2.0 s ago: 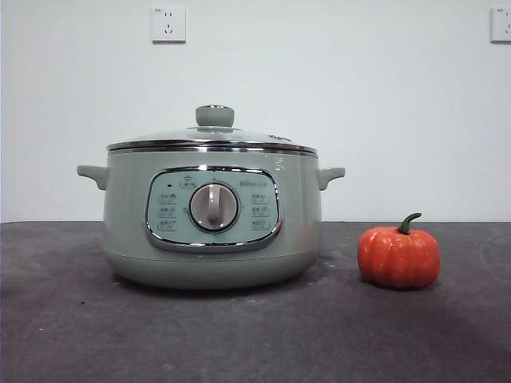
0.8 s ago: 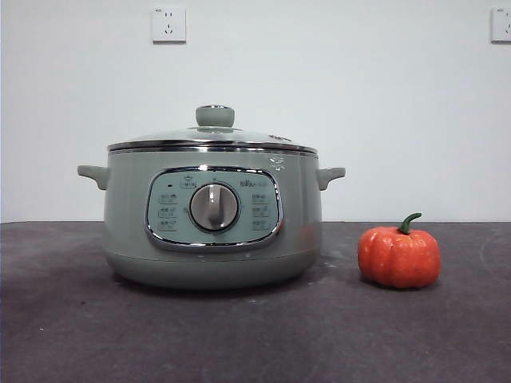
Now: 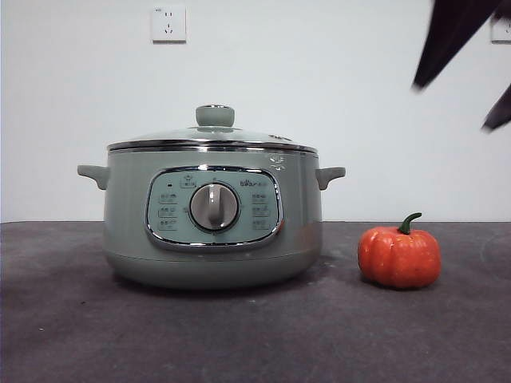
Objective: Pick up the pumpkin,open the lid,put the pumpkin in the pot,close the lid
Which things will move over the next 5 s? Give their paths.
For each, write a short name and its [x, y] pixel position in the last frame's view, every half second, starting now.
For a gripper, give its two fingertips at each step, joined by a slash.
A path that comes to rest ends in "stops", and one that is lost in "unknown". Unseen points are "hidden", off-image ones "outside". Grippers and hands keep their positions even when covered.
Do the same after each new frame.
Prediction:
small orange pumpkin: [399, 255] [399, 255] [399, 255] [408, 220] [447, 63] [455, 25] [455, 23] [455, 23] [454, 22] [403, 27] [249, 96]
glass pot lid with green knob: [212, 135] [212, 135] [212, 135] [212, 135] [212, 135] [212, 135] [212, 135] [212, 135] [212, 131] [157, 40] hidden
left gripper: outside outside outside outside [85, 21]/[124, 0] [177, 85]/[225, 60] [197, 122]/[248, 103] [198, 125]/[237, 115] [197, 116]/[233, 110] outside outside
right gripper: [417, 87]/[486, 128] [363, 219]/[429, 224] [362, 244]/[431, 243] [379, 209]/[439, 209] [418, 40]/[487, 56] outside outside outside outside [383, 0]/[429, 25] [228, 74]/[281, 93]

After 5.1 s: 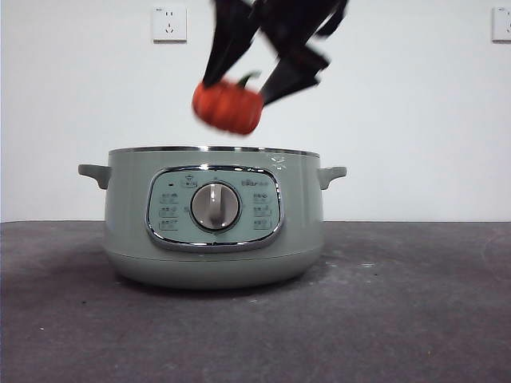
glass pot lid with green knob: hidden hidden hidden [104, 0] [163, 53] [197, 106] [204, 125] [206, 126] [218, 132] stops
left gripper: outside outside outside outside [148, 25]/[194, 20] [185, 79]/[221, 79] [192, 104]/[228, 101] [194, 105]/[230, 103] [203, 120]/[237, 114] stops
right gripper: [206, 85]/[259, 103] [201, 181]/[251, 188] [194, 146]/[255, 148] outside outside outside outside outside outside outside outside

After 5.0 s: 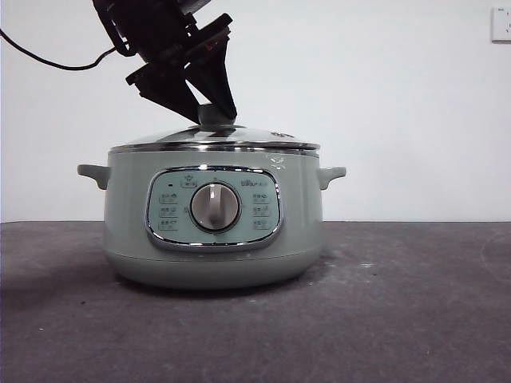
left gripper: [200, 123]/[235, 117] [199, 123]/[233, 116] [191, 122]/[235, 105] [167, 61]/[212, 30] outside outside outside outside outside outside outside

